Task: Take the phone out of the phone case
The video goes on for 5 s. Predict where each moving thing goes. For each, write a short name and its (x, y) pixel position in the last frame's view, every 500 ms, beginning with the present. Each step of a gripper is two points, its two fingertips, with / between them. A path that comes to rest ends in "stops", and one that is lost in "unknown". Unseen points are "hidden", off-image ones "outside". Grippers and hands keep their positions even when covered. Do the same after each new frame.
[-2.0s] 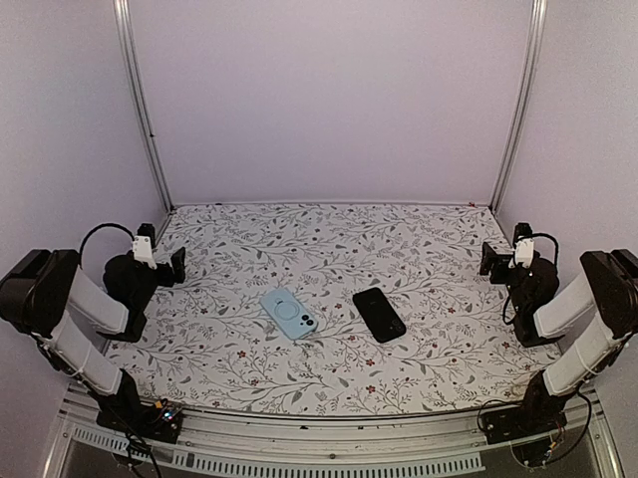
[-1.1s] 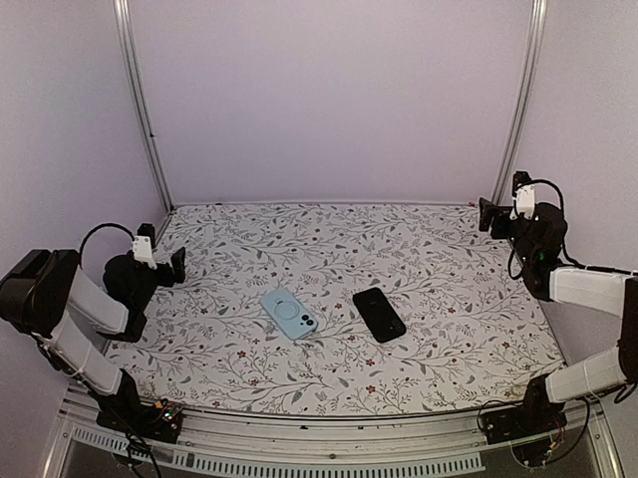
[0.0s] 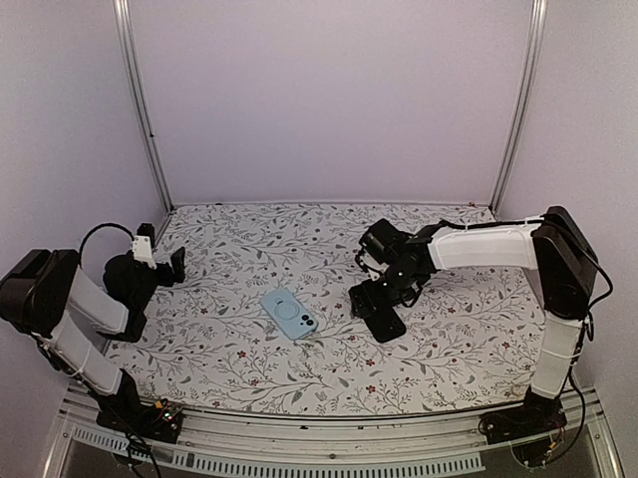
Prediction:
black phone case: (379, 315) (379, 315) (380, 315) (374, 310) (357, 285) (344, 272) (341, 261) (345, 253) (342, 231) (339, 210) (338, 211)
purple phone with black screen: (379, 315) (379, 315) (380, 315) (374, 310) (357, 285) (344, 272) (341, 261) (345, 253) (342, 231) (339, 210) (338, 211)
robot's left gripper: (151, 246)/(184, 249) (151, 246)/(184, 249) (144, 220)/(178, 220) (155, 215)/(182, 205) (234, 222)/(248, 218) (302, 231)/(312, 227) (319, 233)/(330, 230) (332, 233)/(334, 232) (320, 213)/(321, 212) (314, 185)/(314, 184) (314, 186)/(313, 186)
robot's right gripper: (356, 311)/(389, 300) (365, 329)/(400, 316) (370, 329)/(398, 319) (367, 327)/(394, 318) (348, 299)/(374, 289) (340, 290)/(365, 278) (338, 283)/(363, 269) (337, 275)/(367, 258) (377, 264)/(394, 251) (376, 247)/(375, 241) (372, 244)/(371, 243)

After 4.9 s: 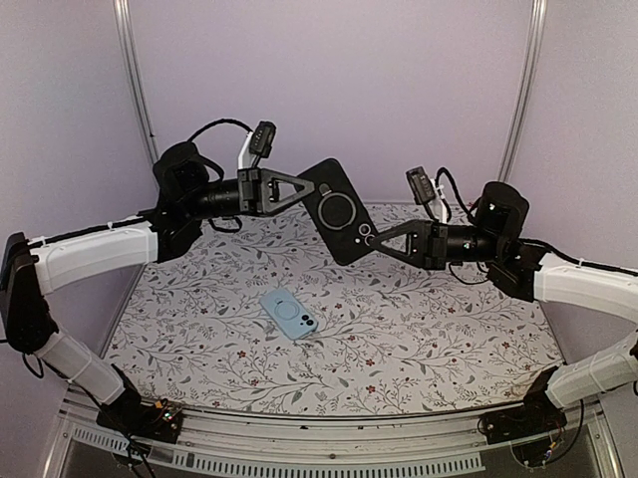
black phone case: (338, 211) (339, 211) (336, 218) (340, 208) (316, 212) (296, 220) (288, 223) (287, 226) (287, 201) (286, 186) (283, 183)
purple phone with black screen: (338, 211) (339, 211) (336, 218) (340, 208) (316, 212) (296, 220) (288, 223) (287, 226) (287, 201) (286, 186) (283, 183)
robot's left gripper: (314, 187)/(313, 186) (316, 186)/(315, 185) (317, 189)/(316, 189) (281, 186)/(288, 173) (252, 212)/(262, 183) (253, 219)/(257, 198) (256, 214)/(258, 208) (257, 216)/(257, 213) (251, 187)/(251, 185) (250, 174)/(249, 173) (245, 173)/(245, 172)
robot's right gripper: (372, 244)/(371, 242) (373, 242)/(368, 239) (365, 245)/(364, 244) (365, 234)/(367, 231) (350, 226)/(353, 221) (326, 234)/(327, 228) (317, 226)/(319, 221) (313, 237)/(334, 196) (353, 239)/(380, 195) (337, 204)/(343, 207) (319, 188)/(318, 192)

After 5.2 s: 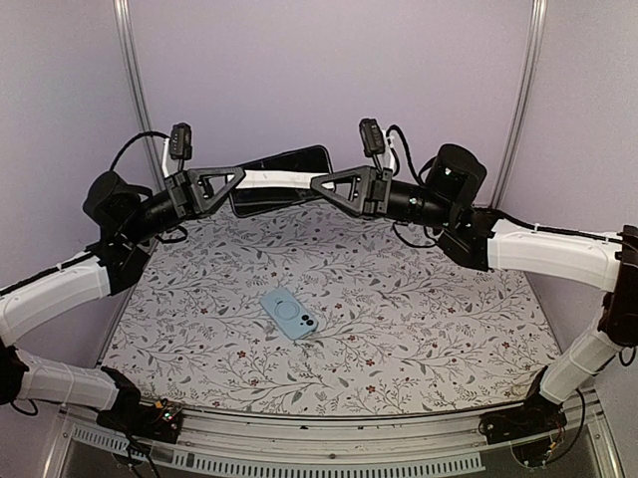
black phone case: (281, 181) (279, 195) (278, 222) (280, 234) (280, 236) (280, 241) (279, 242) (279, 242) (280, 243) (284, 248) (287, 252)
purple phone with black screen: (281, 181) (279, 195) (278, 222) (280, 234) (280, 236) (280, 241) (279, 242) (279, 242) (280, 243) (284, 248) (287, 252)
robot's left gripper: (243, 171)/(242, 171) (245, 176)/(232, 173) (228, 190)/(204, 201) (232, 218)/(213, 228) (237, 234)/(219, 246) (235, 244)/(220, 254) (233, 249)/(225, 253) (231, 253)/(221, 258) (234, 254)/(225, 259) (239, 262)/(229, 267) (241, 269)/(232, 273)
robot's right gripper: (312, 183)/(312, 186) (309, 195)/(309, 195) (314, 221)/(313, 221) (322, 231)/(320, 230) (321, 228)/(318, 227) (320, 232)/(318, 231) (319, 232)/(317, 231) (319, 232)/(316, 230) (320, 233)/(317, 231) (324, 236)/(320, 234) (326, 240)/(322, 238)

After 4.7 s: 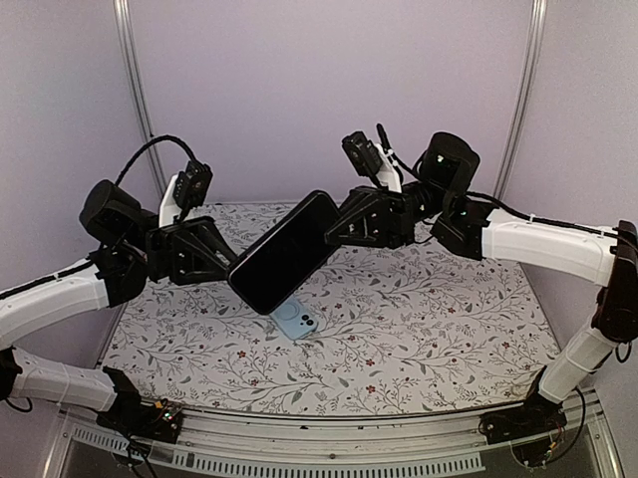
black phone case: (285, 252) (288, 252) (293, 240) (300, 232) (295, 233) (278, 243) (288, 225) (288, 178) (278, 170) (269, 172) (266, 176)
purple phone with black screen: (285, 252) (288, 252) (293, 240) (300, 232) (295, 233) (278, 243) (288, 225) (288, 178) (278, 170) (269, 172) (266, 176)
robot's left gripper: (239, 267)/(230, 272) (243, 266)/(234, 270) (248, 253)/(242, 256) (254, 240)/(250, 242) (264, 222)/(263, 224) (284, 220)/(284, 220) (248, 197)/(254, 207) (224, 193)/(225, 217) (224, 197)/(213, 224) (227, 202)/(218, 220) (227, 206)/(220, 218)
robot's right gripper: (325, 239)/(321, 237) (327, 238)/(323, 236) (332, 229)/(327, 227) (336, 220)/(332, 218) (340, 215)/(337, 213) (317, 229)/(315, 227) (329, 216)/(327, 215) (336, 171)/(333, 170) (313, 173)/(311, 173) (309, 173)/(307, 173) (307, 175)/(305, 175)

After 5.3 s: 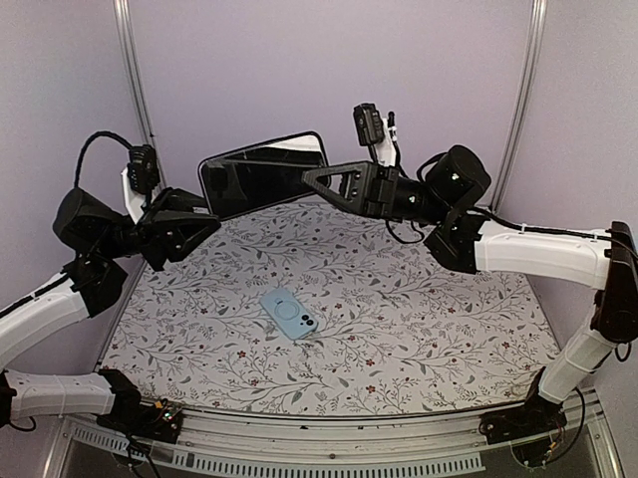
black phone case: (264, 176) (265, 175) (266, 174) (269, 169) (272, 159) (272, 163) (272, 176) (278, 197) (306, 209) (296, 242) (293, 245)
purple phone with black screen: (264, 176) (265, 175) (266, 174) (269, 169) (272, 159) (272, 163) (272, 176) (278, 197) (306, 209) (296, 243) (293, 246)
robot's left gripper: (225, 207)/(219, 219) (226, 213)/(219, 225) (227, 210)/(220, 222) (229, 203)/(222, 216) (238, 185)/(233, 195) (248, 186)/(245, 191) (248, 185)/(245, 190) (220, 186)/(229, 192) (217, 195)/(217, 218) (237, 235)/(230, 263) (235, 261)/(229, 292)
robot's right gripper: (304, 179)/(302, 179) (305, 181)/(302, 182) (309, 178)/(306, 180) (312, 175)/(308, 177) (314, 166)/(310, 168) (308, 172)/(305, 173) (303, 174)/(301, 174) (316, 196)/(315, 196) (342, 209)/(342, 206) (331, 244)/(330, 238) (330, 245)/(329, 239)

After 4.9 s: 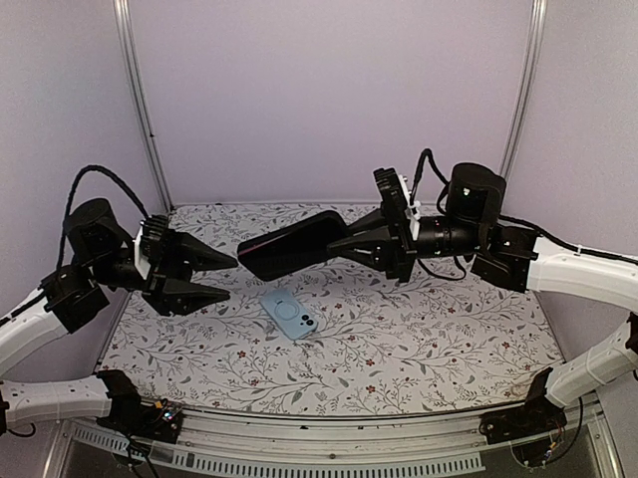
black phone case: (293, 245) (292, 246) (290, 252) (289, 254) (280, 249) (271, 249) (275, 258) (282, 265) (290, 281) (297, 302) (298, 316)
purple phone with black screen: (293, 246) (292, 248) (290, 255) (289, 257) (281, 253) (272, 254) (276, 262) (282, 268) (289, 284) (295, 305) (296, 318)
robot's left gripper: (236, 263)/(229, 294) (234, 259)/(230, 290) (234, 258)/(230, 288) (236, 256)/(234, 281) (236, 261)/(235, 280) (237, 268)/(237, 272) (241, 271)/(241, 275) (249, 273)/(249, 277) (257, 281)/(257, 285) (264, 301)/(264, 305) (267, 316)/(267, 319)
robot's right gripper: (330, 245)/(329, 240) (328, 249)/(327, 243) (326, 255)/(325, 249) (324, 258)/(323, 252) (317, 254)/(316, 247) (304, 256)/(304, 249) (308, 280)/(304, 237) (328, 289)/(333, 246) (312, 253)/(323, 212) (279, 272)/(297, 246) (267, 298)/(283, 278)

